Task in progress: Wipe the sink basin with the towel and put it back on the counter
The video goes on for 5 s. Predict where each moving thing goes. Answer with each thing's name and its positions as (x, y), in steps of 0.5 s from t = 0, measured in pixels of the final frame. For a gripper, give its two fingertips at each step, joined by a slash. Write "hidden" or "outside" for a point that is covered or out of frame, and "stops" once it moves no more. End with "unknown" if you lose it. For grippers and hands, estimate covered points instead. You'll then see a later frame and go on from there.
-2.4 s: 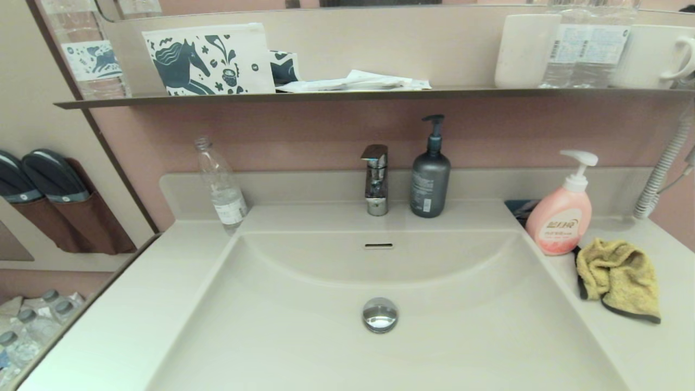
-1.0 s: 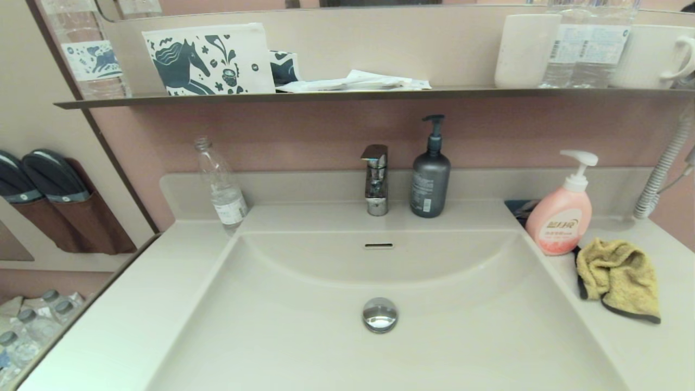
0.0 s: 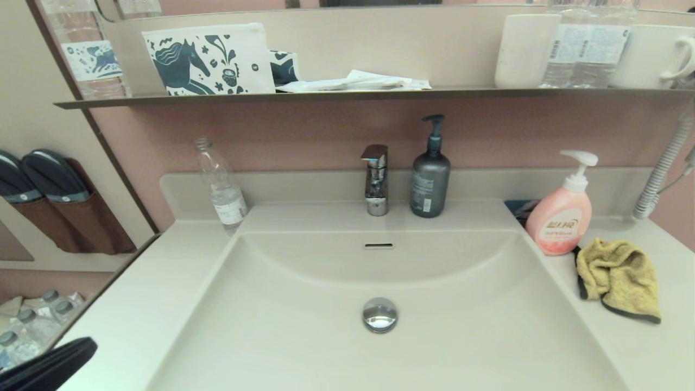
robot's left gripper: (98, 340)/(98, 341) (223, 257)/(224, 258) (302, 213)/(303, 214) (350, 187)/(351, 188) (374, 173)/(375, 173) (378, 167)/(379, 167) (376, 160)/(377, 161) (379, 145)/(379, 146) (377, 162)/(378, 162) (372, 147)/(373, 147) (382, 134)/(383, 134)

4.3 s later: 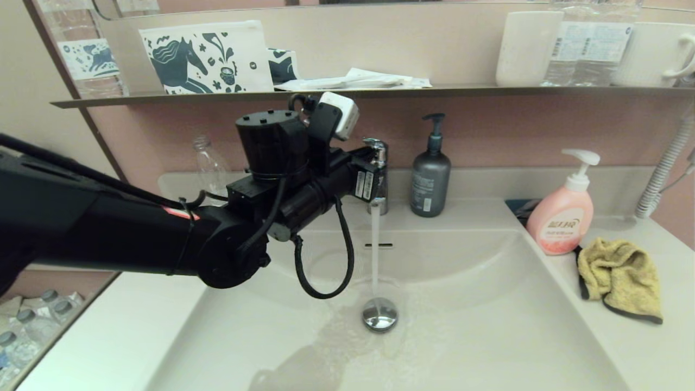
robot's left gripper: (371, 153)/(372, 154) (379, 138)/(380, 138) (384, 132)/(385, 132) (384, 134)/(385, 134) (386, 152)/(387, 152) (389, 162)/(390, 163) (382, 131)/(383, 132) (371, 131)/(372, 131) (368, 139)/(368, 139) (370, 155)/(371, 155) (349, 138)/(350, 139)

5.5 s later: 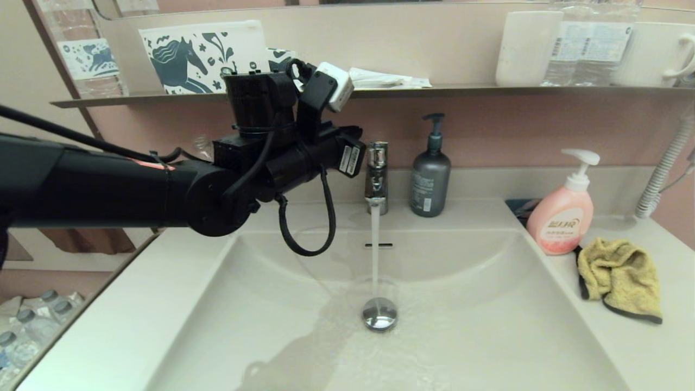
robot's left gripper: (359, 133)/(360, 134) (380, 127)/(380, 128) (384, 136)/(385, 137) (386, 150)/(387, 151) (384, 158)/(384, 159) (356, 155)/(357, 156) (286, 163)/(287, 164) (94, 175)/(96, 176) outside outside outside

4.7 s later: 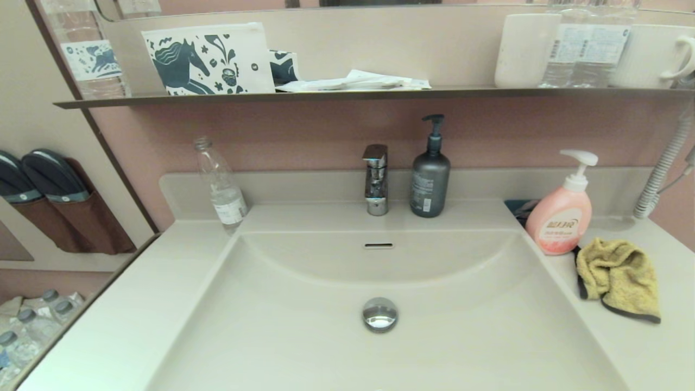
robot's right gripper: outside outside outside outside outside outside outside outside (681, 256)/(683, 256) (658, 270)/(671, 273) (637, 262)/(684, 268)

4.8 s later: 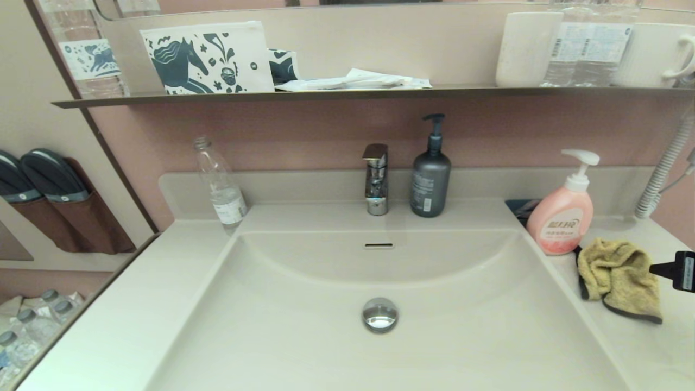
yellow towel: (619, 279) (619, 279) (619, 279) (619, 279) (619, 279) (598, 267) (577, 254) (536, 248) (417, 267) (329, 293) (366, 311)
robot's right gripper: (644, 266)/(681, 274) (623, 254)/(677, 255) (593, 255)/(646, 253) (579, 258)/(631, 256) (599, 259)/(613, 258) (629, 253)/(633, 253) (605, 232)/(609, 232) (510, 196)/(515, 197) (386, 222)/(391, 222) (302, 259)/(307, 259) (355, 263)/(359, 262)

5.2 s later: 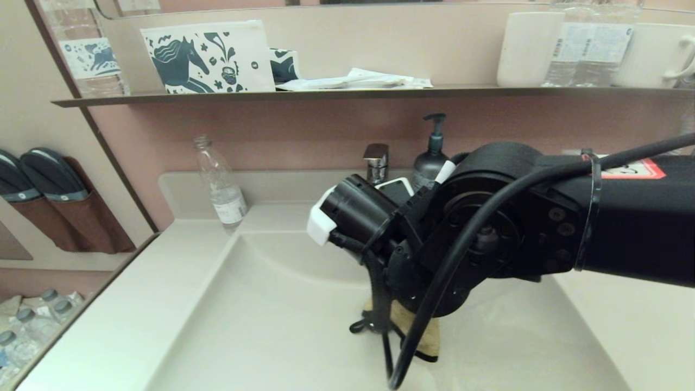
yellow towel: (401, 312) (476, 339) (479, 359) (457, 373) (412, 369) (365, 360) (333, 353) (326, 345) hidden (352, 311) (369, 306)
robot's right gripper: (405, 263)/(410, 262) (490, 302)/(494, 301) (486, 348)/(490, 348) (449, 369)/(453, 369) (400, 373)/(404, 373) (352, 363)/(355, 363) (325, 347)/(329, 347) (323, 325)/(326, 324) (339, 307)/(342, 306) (359, 290)/(362, 290) (387, 294)/(391, 293)

